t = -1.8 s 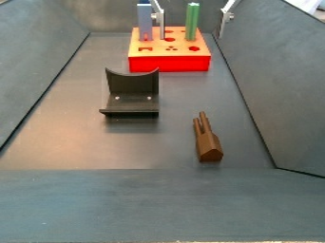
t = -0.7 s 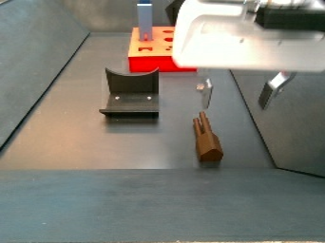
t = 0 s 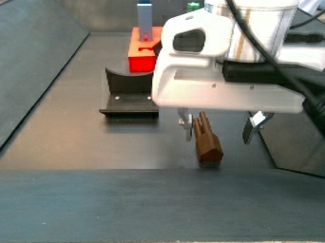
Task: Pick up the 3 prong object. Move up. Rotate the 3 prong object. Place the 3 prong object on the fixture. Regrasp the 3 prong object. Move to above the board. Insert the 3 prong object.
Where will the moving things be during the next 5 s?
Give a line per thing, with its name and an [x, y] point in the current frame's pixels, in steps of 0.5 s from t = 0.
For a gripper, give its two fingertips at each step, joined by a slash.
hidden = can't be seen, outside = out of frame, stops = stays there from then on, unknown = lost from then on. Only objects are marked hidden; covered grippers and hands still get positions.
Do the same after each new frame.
brown three-prong peg: [208, 141] [208, 141] [210, 140] [213, 139] [216, 134] [221, 126] [221, 112] [213, 87] [211, 70] [216, 72] [221, 73]
gripper: [192, 137]/[242, 140] [194, 147]/[240, 148] [193, 152]/[237, 152] [204, 150]/[224, 150] [208, 147]/[227, 148] [211, 142]/[232, 142] [211, 125]/[232, 125] [200, 85]/[220, 86] [199, 79]/[219, 81] [200, 78]/[218, 83] [202, 76]/[216, 85]

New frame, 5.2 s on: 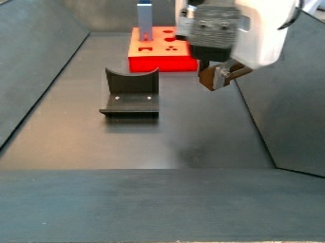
brown three-prong peg: [223, 74] [229, 77] [232, 80] [231, 84] [228, 86] [223, 88] [217, 91] [213, 105] [209, 118] [207, 127] [207, 128]
gripper: [203, 76]/[215, 85] [206, 76]/[212, 86] [209, 76]/[209, 86] [212, 76]/[205, 85] [215, 77]/[202, 84] [217, 79]/[200, 82] [218, 80]/[199, 81] [217, 91]/[198, 92] [213, 110]/[196, 110] [220, 116]/[184, 117] [224, 100]/[184, 101]

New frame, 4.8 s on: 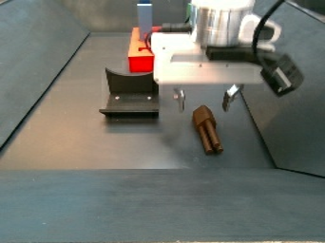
gripper: [222, 109]/[184, 109] [228, 87]/[186, 87] [230, 77]/[190, 82] [224, 76]/[193, 88] [218, 73]/[199, 92] [211, 72]/[207, 94] [204, 72]/[216, 94] [197, 72]/[223, 93] [192, 74]/[228, 91] [189, 77]/[231, 87] [187, 81]/[231, 83]

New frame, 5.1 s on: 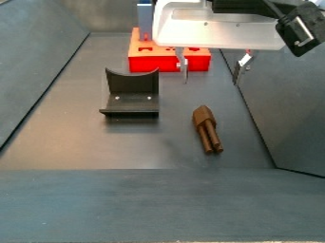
brown three-prong peg: [207, 128] [207, 128] [207, 128] [206, 127] [208, 115] [211, 98] [216, 76] [225, 44] [203, 46] [178, 47] [160, 46]
gripper: [187, 81]/[231, 83] [187, 91]/[229, 91] [186, 108]/[225, 109] [191, 119]/[214, 119] [195, 108]/[212, 109] [196, 92]/[215, 93] [200, 69]/[220, 70] [204, 42]/[227, 43] [185, 42]/[206, 42] [164, 42]/[184, 43] [147, 42]/[167, 43]

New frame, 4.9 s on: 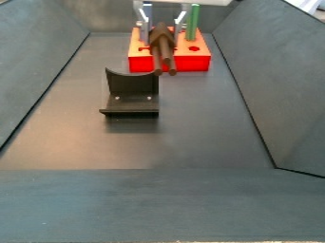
brown three-prong peg: [163, 47] [148, 41] [132, 34] [132, 39] [134, 67] [133, 85] stops
gripper: [151, 43]/[171, 44] [135, 27]/[155, 28] [122, 23]/[141, 24] [121, 22]/[140, 22] [123, 50]/[141, 50] [123, 69]/[139, 68] [116, 71]/[146, 70] [108, 52]/[147, 52] [103, 24]/[146, 24] [107, 6]/[148, 4] [106, 9]/[148, 5]

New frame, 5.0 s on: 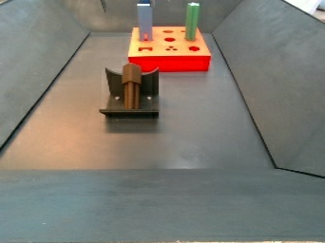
brown three-prong peg: [132, 86] [132, 86] [132, 86] [132, 86] [132, 86] [132, 86] [132, 86] [132, 86] [132, 85] [132, 77] [132, 54]
gripper: [106, 9]/[148, 5] [106, 11]/[149, 6] [106, 10]/[150, 6] [107, 8]/[152, 6] [106, 7]/[152, 3] [110, 26]/[154, 22] [114, 57]/[154, 54] [116, 79]/[153, 77] [115, 82]/[152, 80] [124, 75]/[141, 74] [124, 52]/[142, 49]

